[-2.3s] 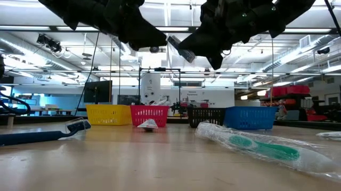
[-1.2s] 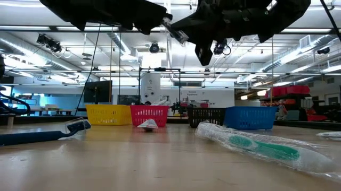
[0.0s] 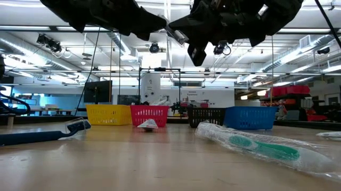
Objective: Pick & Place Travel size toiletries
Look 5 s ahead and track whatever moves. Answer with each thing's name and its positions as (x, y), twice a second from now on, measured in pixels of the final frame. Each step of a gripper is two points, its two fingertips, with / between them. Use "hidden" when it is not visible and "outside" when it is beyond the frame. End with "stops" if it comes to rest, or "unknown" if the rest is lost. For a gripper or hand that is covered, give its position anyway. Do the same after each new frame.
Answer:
small red and white toiletry pack: (174, 30) (152, 59) (131, 89) (112, 102) hidden hidden hidden hidden hidden hidden hidden
green toothbrush in clear wrapper: (266, 149) (266, 149) (266, 149) (266, 149) (266, 149) (266, 149) (266, 149) (266, 149) (263, 148) (241, 140) (219, 132)
robot's left gripper: (166, 22)/(165, 21) (160, 48)/(159, 48) (131, 81)/(132, 82) (112, 98)/(113, 99) (114, 102)/(117, 105) (115, 95)/(120, 101) (127, 82)/(133, 87) (145, 62)/(151, 64) (146, 61)/(151, 60) (146, 59)/(150, 58) (147, 60)/(146, 51)
robot's right gripper: (170, 29)/(169, 34) (180, 58)/(178, 68) (194, 90)/(195, 97) (191, 89)/(192, 95) (195, 87)/(194, 94) (196, 84)/(192, 95) (204, 81)/(202, 95) (232, 92)/(232, 106) (227, 136)/(229, 142) (222, 141)/(222, 141) (197, 100)/(197, 100)

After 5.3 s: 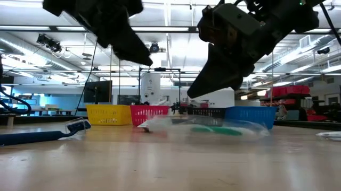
green toothbrush in clear wrapper: (205, 127) (201, 129) (200, 128) (199, 127) (190, 114) (170, 90) (158, 96) (150, 103) (162, 104) (167, 104) (167, 104)
robot's left gripper: (152, 65)/(149, 56) (175, 92)/(169, 96) (166, 129)/(158, 135) (164, 128)/(161, 131) (162, 110)/(162, 113) (150, 84)/(154, 86) (146, 97)/(151, 98) (145, 99)/(153, 99) (148, 98)/(156, 98) (162, 88)/(166, 88) (167, 83)/(171, 82)
robot's right gripper: (190, 95)/(190, 95) (197, 105)/(197, 105) (199, 106)/(199, 106) (199, 107)/(199, 107) (199, 106)/(199, 107) (199, 106)/(199, 106) (199, 106)/(199, 106) (199, 106)/(199, 106) (199, 106)/(199, 106) (195, 104)/(195, 104) (193, 106)/(193, 106)

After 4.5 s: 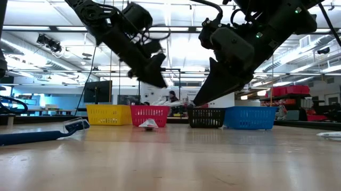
green toothbrush in clear wrapper: (167, 104) (167, 104) (167, 104) (167, 104) (166, 104) (165, 104) (163, 103) (157, 102) (156, 105) stops
robot's left gripper: (162, 88)/(166, 88) (167, 83)/(171, 82) (166, 98)/(171, 100) (164, 101)/(169, 102) (163, 106)/(168, 106) (162, 106)/(164, 106) (161, 105)/(161, 105) (156, 98)/(157, 98) (149, 105)/(150, 106) (147, 106)/(153, 107) (150, 79)/(156, 78)

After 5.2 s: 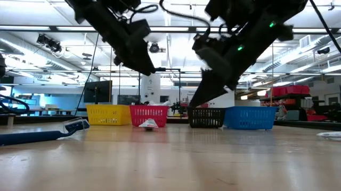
white toothpaste tube: (149, 125) (149, 125) (149, 125) (150, 125) (154, 125) (160, 124) (171, 123) (185, 113) (192, 106) (199, 103) (203, 103)
robot's left gripper: (150, 75)/(155, 72) (149, 69)/(153, 65) (144, 93)/(152, 88) (147, 120)/(158, 116) (148, 127)/(158, 124) (147, 131)/(152, 132) (158, 130)/(158, 130) (173, 117)/(174, 117) (175, 115)/(176, 115) (182, 108)/(182, 108) (183, 106)/(183, 106)
robot's right gripper: (191, 105)/(191, 105) (242, 81)/(242, 82) (225, 88)/(226, 91) (221, 85)/(222, 88) (220, 85)/(221, 88) (220, 85)/(221, 88) (208, 85)/(209, 87) (203, 112)/(201, 110) (195, 108)/(195, 105) (197, 109)/(195, 108) (196, 109)/(196, 108)

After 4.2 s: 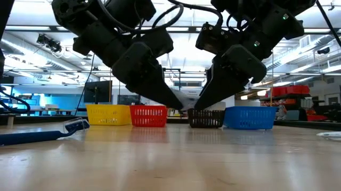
white toothpaste tube: (196, 102) (201, 103) (205, 103) (209, 95) (207, 92) (204, 103) hidden hidden hidden hidden hidden
robot's left gripper: (181, 108)/(181, 108) (182, 108)/(182, 107) (183, 106)/(183, 105) (182, 105)/(184, 105) (182, 104)/(186, 104) (183, 104)/(186, 105) (183, 104)/(186, 105) (184, 104)/(186, 103) (138, 96)/(138, 92) (56, 115)/(54, 114) (46, 138)/(49, 141)
robot's right gripper: (197, 109)/(195, 107) (196, 109)/(196, 108) (199, 111)/(198, 110) (207, 100)/(208, 99) (198, 98)/(201, 97) (200, 108)/(205, 106) (207, 85)/(210, 88) (225, 79)/(226, 83) (217, 77)/(220, 82) (224, 83)/(227, 93) (226, 77)/(227, 88)

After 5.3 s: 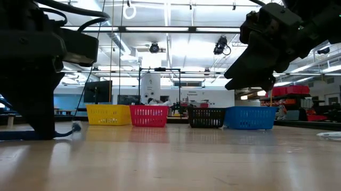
blue disposable razor: (37, 134) (103, 105) (213, 16) (219, 9) (221, 7) (220, 7) (220, 8) (221, 21) (229, 53) (243, 86) (242, 100)
robot's left gripper: (48, 139)/(49, 141) (121, 106)/(123, 106) (222, 14)/(225, 10) (228, 5)/(232, 1) (229, 2)/outside (230, 1)/outside (229, 3)/outside (221, 17)/(228, 10) (191, 50)/(197, 47) stops
robot's right gripper: (225, 77)/(226, 88) (223, 66)/(220, 76) (225, 58)/(219, 69) (214, 14)/(208, 29) (210, 15)/(207, 26) (210, 13)/(209, 17) (211, 15)/(209, 19) (210, 25)/(209, 29) (223, 70)/(224, 71) (244, 102)/(245, 102) (248, 116)/(251, 116)

